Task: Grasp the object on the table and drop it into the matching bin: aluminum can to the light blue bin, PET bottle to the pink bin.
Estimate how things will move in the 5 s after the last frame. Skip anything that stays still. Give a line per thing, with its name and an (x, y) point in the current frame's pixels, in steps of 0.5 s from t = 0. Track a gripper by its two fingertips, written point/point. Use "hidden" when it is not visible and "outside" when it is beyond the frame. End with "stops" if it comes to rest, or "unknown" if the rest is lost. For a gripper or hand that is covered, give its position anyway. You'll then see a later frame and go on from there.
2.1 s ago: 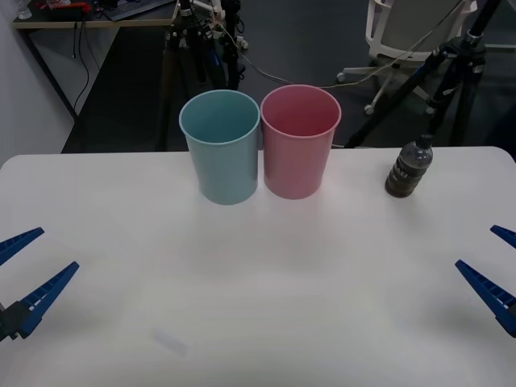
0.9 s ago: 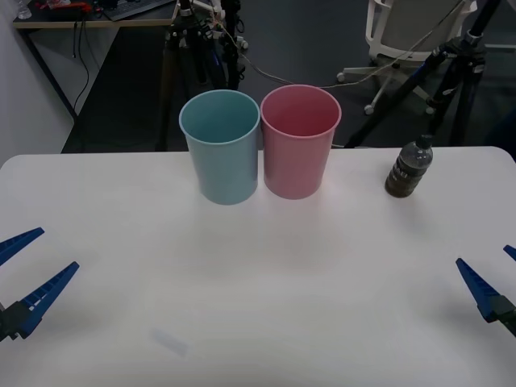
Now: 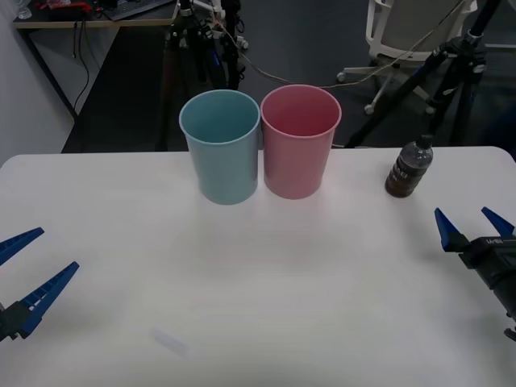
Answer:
PET bottle with brown drink: (410, 168) (410, 168) (410, 168) (410, 168) (410, 168) (410, 168) (410, 168) (411, 168) (415, 171) (428, 186) (439, 210)
robot's right gripper: (440, 212)/(484, 212) (425, 194)/(468, 193) (401, 185)/(444, 183) (397, 178)/(440, 178) (394, 173)/(437, 175) (390, 164)/(432, 167) (389, 157)/(431, 160) (397, 156)/(421, 158) (406, 160)/(418, 160) (419, 176)/(431, 176) (427, 200)/(440, 199)

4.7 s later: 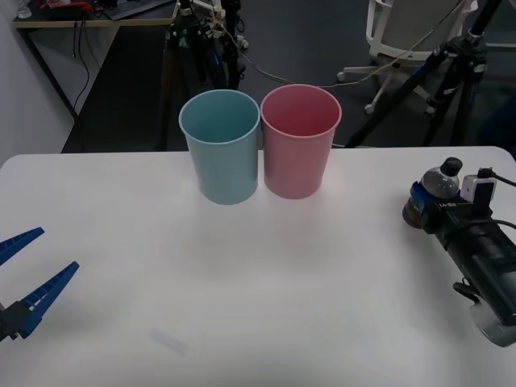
PET bottle with brown drink: (431, 194) (443, 216) (442, 220) (427, 179) (420, 113) (406, 54) (361, 35) (331, 31) (319, 35) (313, 42) (311, 48)
robot's right gripper: (421, 184)/(434, 183) (430, 205)/(443, 203) (423, 208)/(435, 203) (405, 168)/(416, 162) (404, 93)/(416, 88) (377, 41)/(390, 37) (340, 24)/(352, 21) (312, 17)/(324, 15) (303, 26)/(315, 22) (296, 35)/(309, 31) (296, 42)/(308, 38)

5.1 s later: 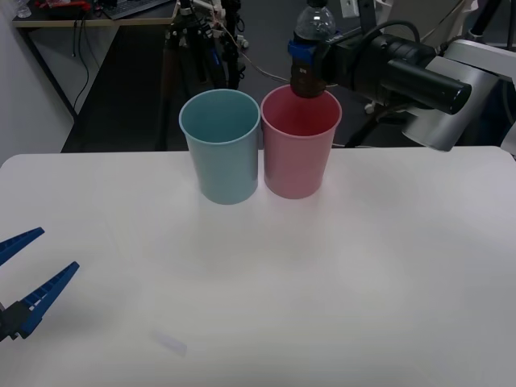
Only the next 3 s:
PET bottle with brown drink: (311, 49) (297, 144) (297, 160) (299, 148) stops
robot's right gripper: (296, 43)/(308, 38) (279, 49)/(321, 32) (278, 52)/(321, 35) (284, 42)/(326, 27) (308, 41)/(351, 25) (341, 69)/(384, 50) (378, 119)/(418, 101)

